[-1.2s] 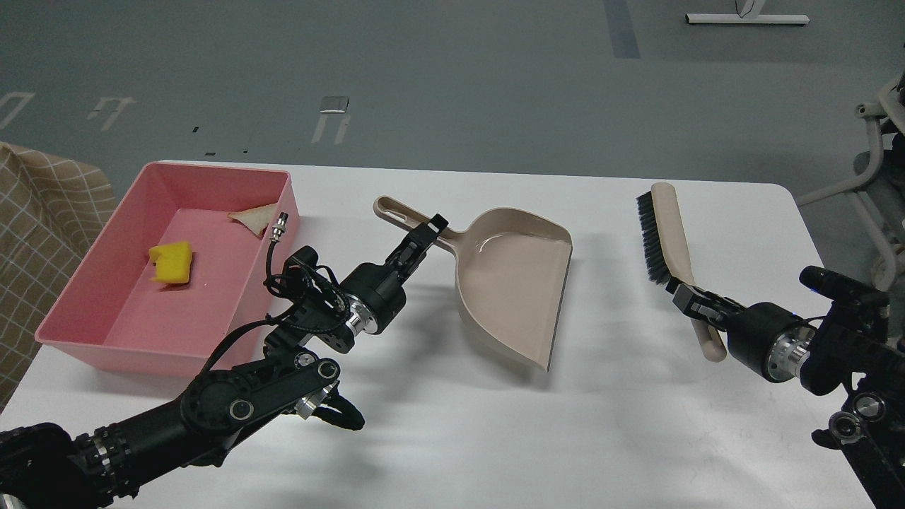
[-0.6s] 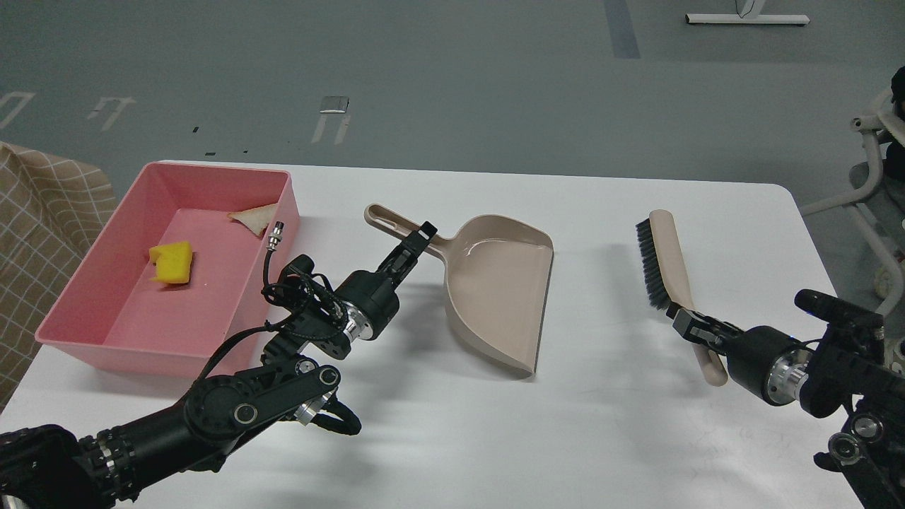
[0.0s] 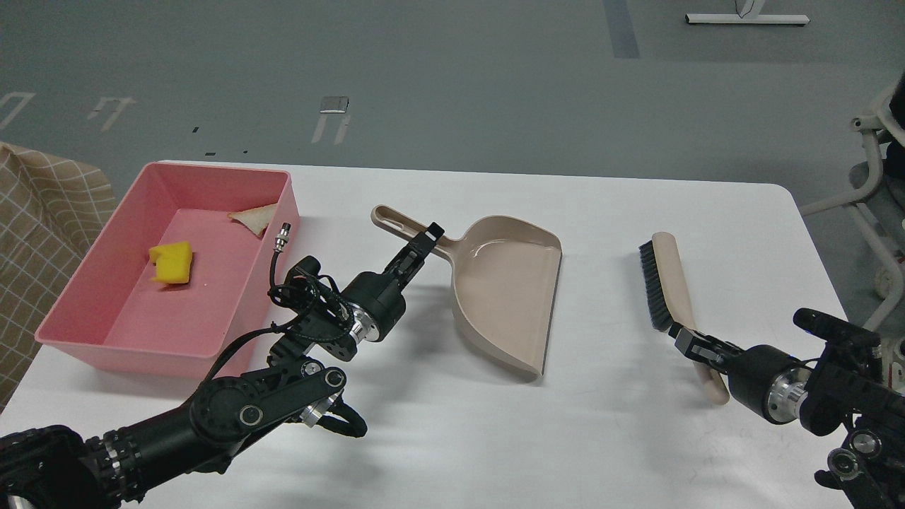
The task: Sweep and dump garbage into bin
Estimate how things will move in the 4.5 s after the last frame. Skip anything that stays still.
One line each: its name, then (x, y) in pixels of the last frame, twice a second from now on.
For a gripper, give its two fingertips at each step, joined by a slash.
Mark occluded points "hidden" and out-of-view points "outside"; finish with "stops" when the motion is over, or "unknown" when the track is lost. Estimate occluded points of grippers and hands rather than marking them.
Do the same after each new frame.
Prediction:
robot's left gripper: (444, 226)/(435, 237) (442, 220)/(420, 250) (433, 216)/(404, 236) (421, 216)/(391, 233) (406, 213)/(376, 228) (375, 202)/(345, 213) (361, 136)/(335, 153) (340, 25)/(342, 73) outside/(402, 39) outside/(397, 16)
robot's right gripper: (672, 328)/(683, 332) (665, 322)/(709, 340) (666, 301)/(708, 322) (667, 305)/(709, 326) (666, 307)/(710, 328) (663, 304)/(705, 326) (705, 190)/(735, 222) (749, 73)/(733, 128) outside/(697, 37) outside/(701, 19)

